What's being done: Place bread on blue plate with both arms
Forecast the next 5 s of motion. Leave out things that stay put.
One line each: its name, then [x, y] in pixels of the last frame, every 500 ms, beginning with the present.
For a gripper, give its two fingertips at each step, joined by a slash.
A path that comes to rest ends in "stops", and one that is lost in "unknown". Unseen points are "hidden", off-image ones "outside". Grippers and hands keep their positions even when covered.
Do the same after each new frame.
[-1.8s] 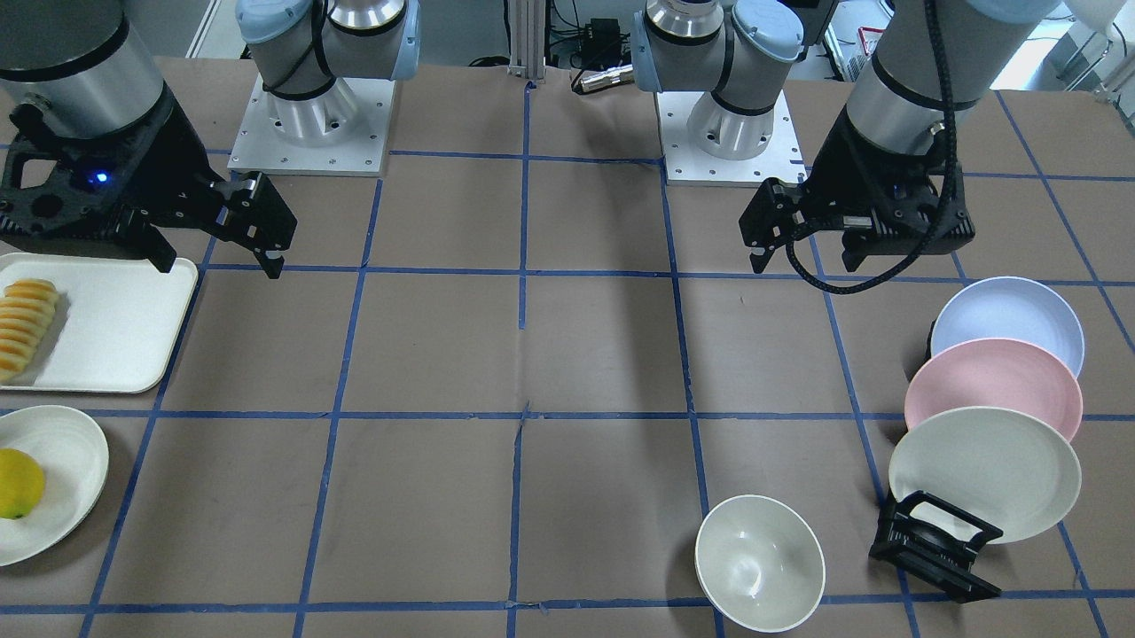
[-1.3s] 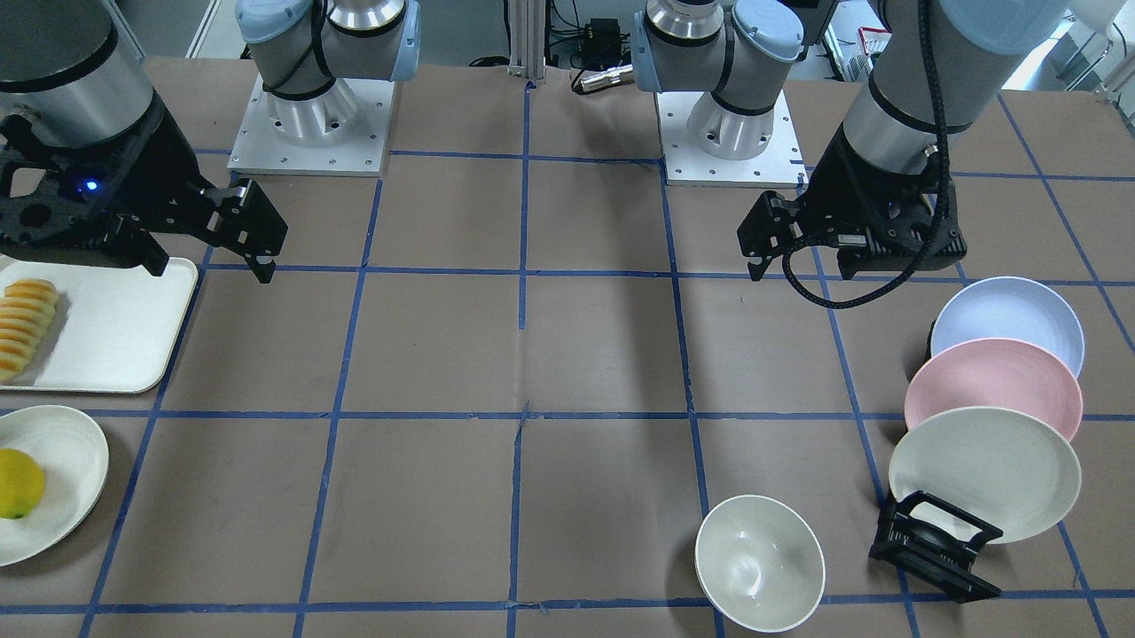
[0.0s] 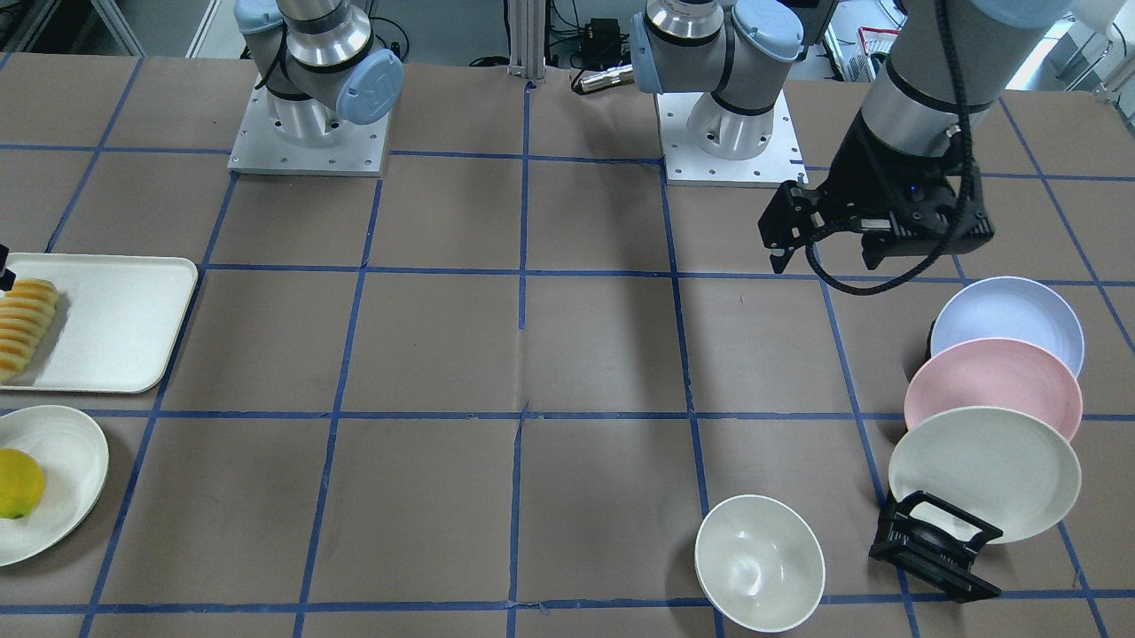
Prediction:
striped bread loaf: [18, 330] [18, 330] [18, 330] [18, 330] [18, 330] [17, 328] [17, 326] [16, 324] [10, 314] [3, 304] [2, 289]
blue plate: [1007, 340] [1007, 340] [1007, 340] [1007, 340] [1007, 340] [1007, 340] [1007, 340] [1007, 340] [1018, 312] [1028, 282] [1024, 214]
robot's left gripper: [865, 262]/[781, 266] [1014, 277]/[947, 300] outside/[1102, 276] outside/[1113, 300] [1103, 313]/[1068, 331] [1083, 319]/[1049, 336] [1074, 313]/[1041, 330] [1052, 317]/[1050, 318] [1072, 311]/[1072, 311] [1091, 260]/[1091, 260] [1092, 186]/[1092, 186]
robot's right gripper: [11, 280]/outside [10, 297]/outside [29, 326]/outside [38, 329]/outside [42, 331]/outside [44, 334]/outside [30, 330]/[3, 331] [11, 327]/outside [5, 327]/outside outside outside

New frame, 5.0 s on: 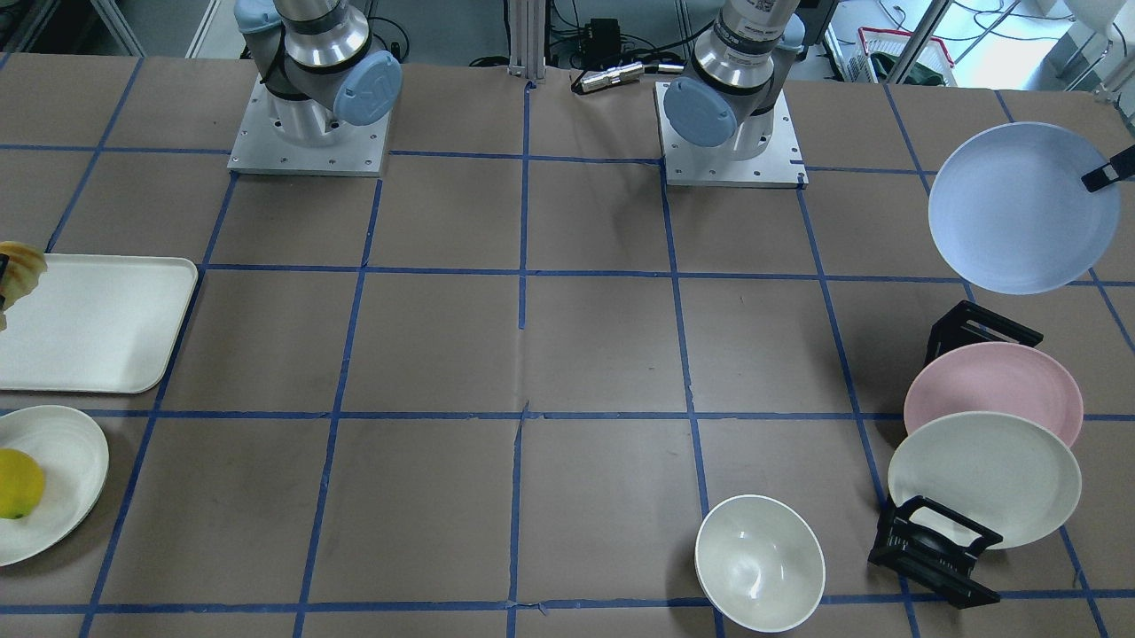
striped bread loaf: [2, 287] [38, 307] [73, 328] [142, 344] [230, 351] [287, 351] [345, 351] [416, 365] [489, 382] [495, 395] [492, 407]
blue plate: [1023, 207] [911, 287] [798, 366] [664, 417] [552, 429] [528, 423] [504, 417] stops
robot's left gripper: [1088, 187]/[1088, 187] [999, 269]/[999, 269] [838, 367]/[838, 367] [685, 409]/[685, 409] [605, 414]/[605, 414] [569, 409]/[569, 409] [600, 418]/[560, 420] [718, 448]/[656, 457] [845, 396]/[776, 410] [896, 313]/[818, 326] [897, 276]/[817, 286]
robot's right gripper: outside [31, 320]/[17, 320] [92, 344]/[78, 343] [148, 355]/[133, 355] [241, 354]/[228, 354] [303, 345]/[291, 346] [388, 363]/[374, 364] [460, 379]/[444, 380] [509, 386]/[485, 389] [525, 388]/[463, 392] [464, 382]/[385, 385]

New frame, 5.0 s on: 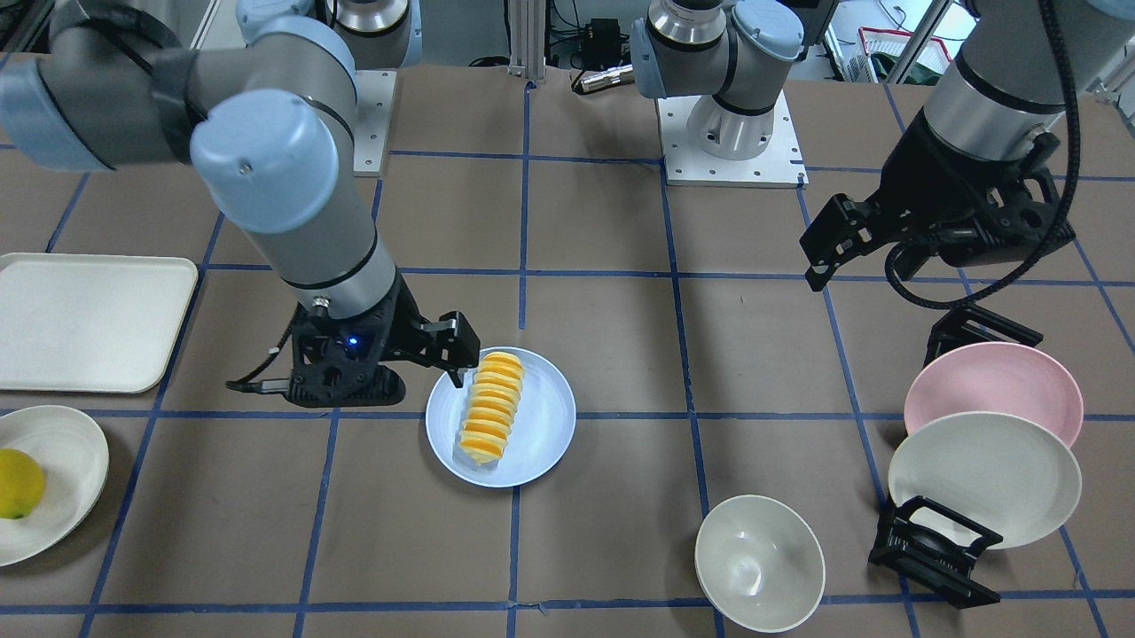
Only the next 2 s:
robot's left gripper: [894, 274]/[814, 283] [834, 266]/[750, 263] [810, 241]/[726, 232] [857, 235]/[773, 230] [855, 236]/[772, 232]
robot's right gripper: [455, 376]/[374, 379] [328, 270]/[232, 269] [300, 252]/[205, 249] [298, 268]/[202, 266] [298, 271]/[202, 269]

